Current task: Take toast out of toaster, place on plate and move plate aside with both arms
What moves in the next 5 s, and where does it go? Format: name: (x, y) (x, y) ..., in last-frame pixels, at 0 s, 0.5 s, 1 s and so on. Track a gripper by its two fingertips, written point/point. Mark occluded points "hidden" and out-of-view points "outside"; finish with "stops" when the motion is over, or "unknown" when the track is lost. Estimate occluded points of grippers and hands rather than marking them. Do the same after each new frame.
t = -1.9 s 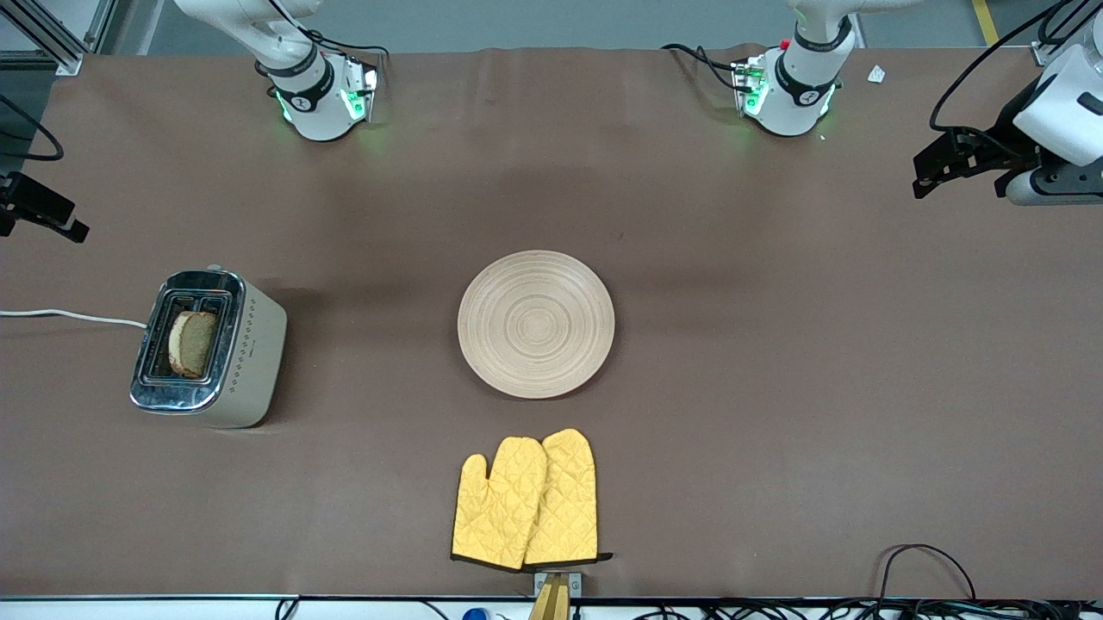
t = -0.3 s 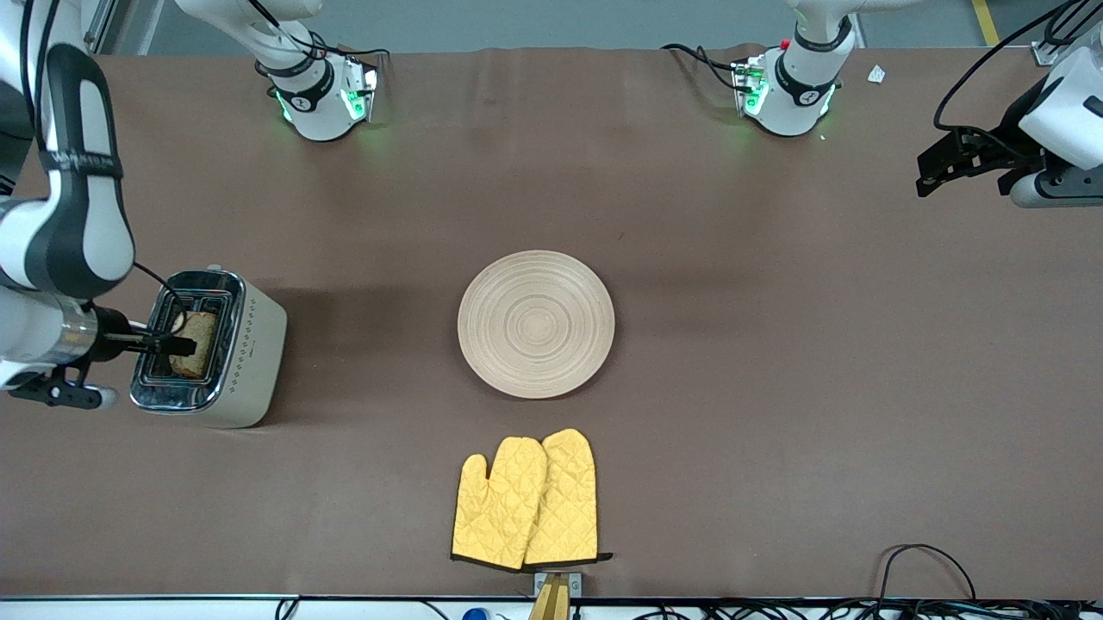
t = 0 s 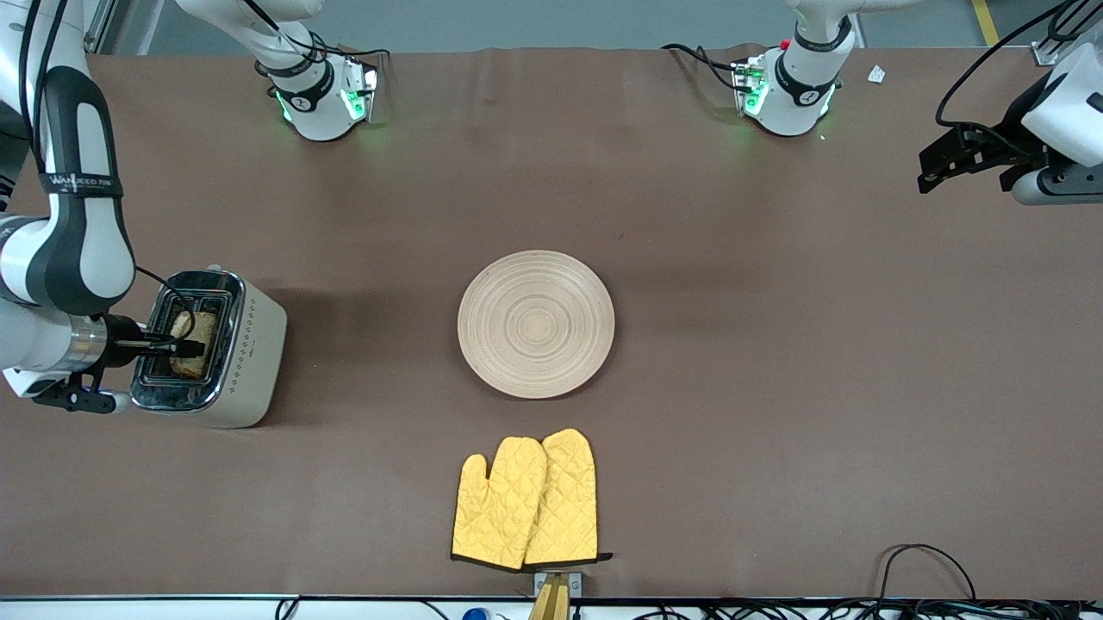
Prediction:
slice of toast: (191, 343) (193, 342) (257, 326) (404, 332) (518, 335) (541, 334) (527, 334) stops
robot's left gripper: (923, 187)/(998, 185) (922, 190)/(997, 188) (923, 190)/(997, 188) (922, 194)/(996, 192) (935, 205)/(1007, 201) (934, 206)/(1006, 202) (935, 206)/(1008, 203) (904, 209)/(970, 211) (818, 278)/(865, 287) (738, 338)/(763, 353) (678, 348)/(695, 361)
robot's right gripper: (167, 345)/(199, 349) (181, 345)/(187, 345) (228, 323)/(233, 322) (414, 330)/(419, 330) (508, 335)/(512, 336) (512, 330)/(536, 338) (406, 334)/(452, 347) (269, 331)/(320, 347) (153, 327)/(205, 343) (60, 285)/(111, 301) outside/(67, 258)

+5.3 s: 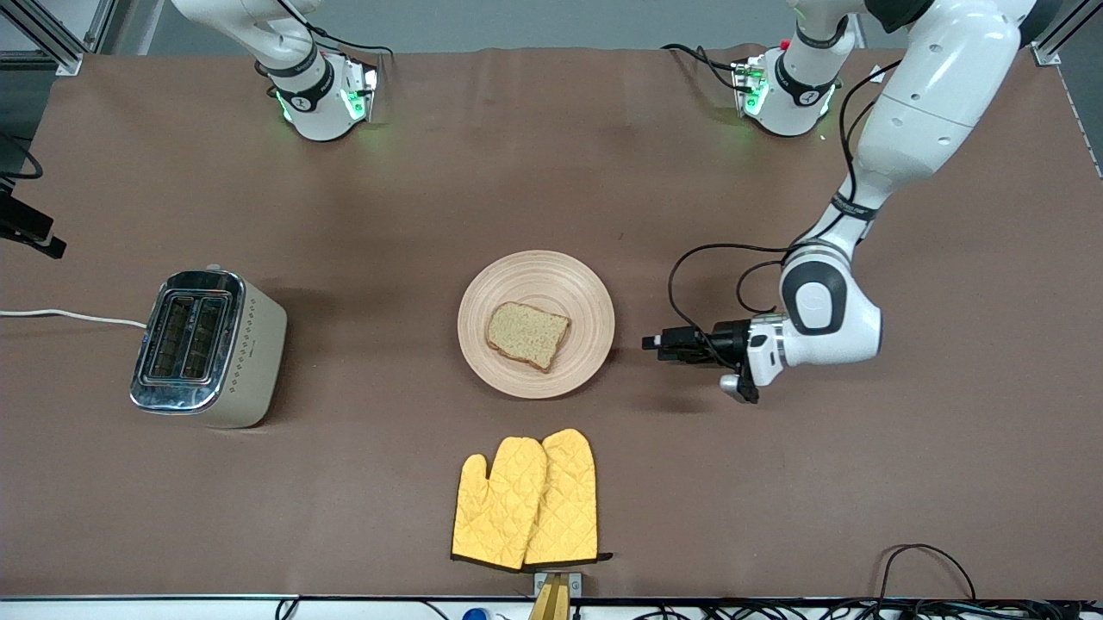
slice of toast: (527, 334) (527, 334) (527, 334) (527, 338) (532, 357) (571, 386) (651, 411) (725, 419) (783, 405) (805, 396) (803, 392)
round wooden plate: (536, 324) (536, 324) (536, 324) (536, 327) (542, 346) (581, 374) (663, 399) (735, 405) (793, 393) (817, 384) (814, 380)
robot's left gripper: (643, 344)/(658, 355) (615, 329)/(626, 338) (605, 322)/(614, 329) (601, 324)/(603, 326) (603, 345)/(605, 346) (647, 371)/(649, 372) (738, 391)/(739, 393) (807, 393)/(808, 394) (868, 377)/(869, 378) (883, 366)/(883, 367) (881, 360)/(883, 363)
robot's right gripper: outside/(58, 252) (8, 246)/(82, 246) (2, 239)/(76, 240) (2, 238)/(76, 238) outside/(72, 242) (1, 242)/(76, 242) (18, 239)/(93, 236) (13, 237)/(87, 236) (19, 230)/(91, 232) stops

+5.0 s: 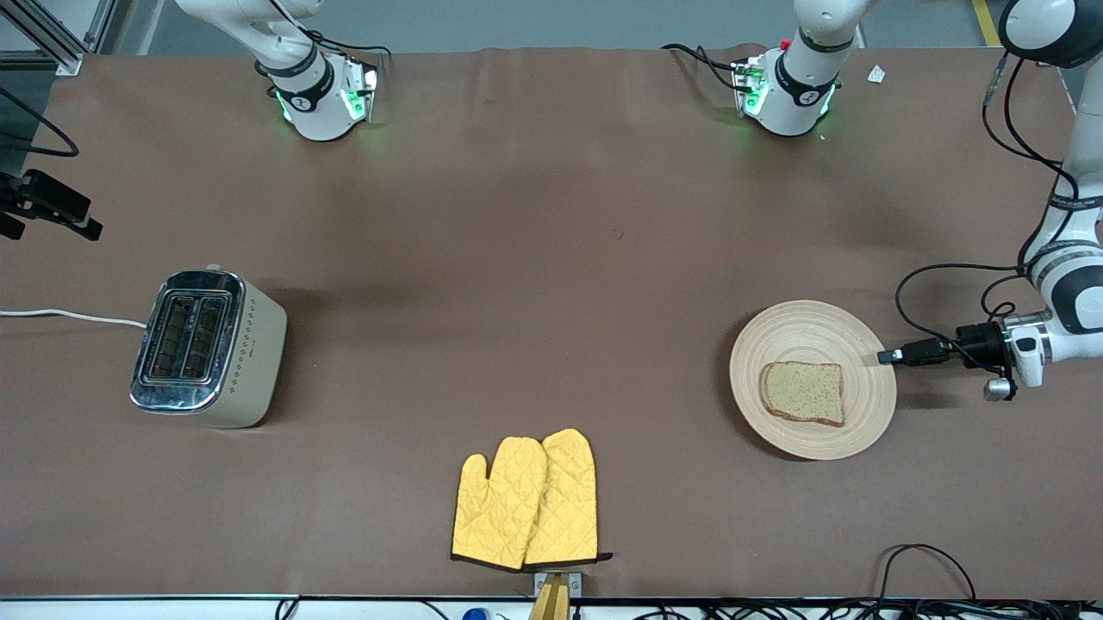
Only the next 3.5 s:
robot's left gripper: (880, 359)/(881, 362) (900, 381)/(919, 382) (900, 380)/(941, 380) (900, 327)/(955, 326) (910, 271)/(981, 272) (916, 226)/(991, 224) (917, 208)/(990, 206) (920, 209)/(993, 206)

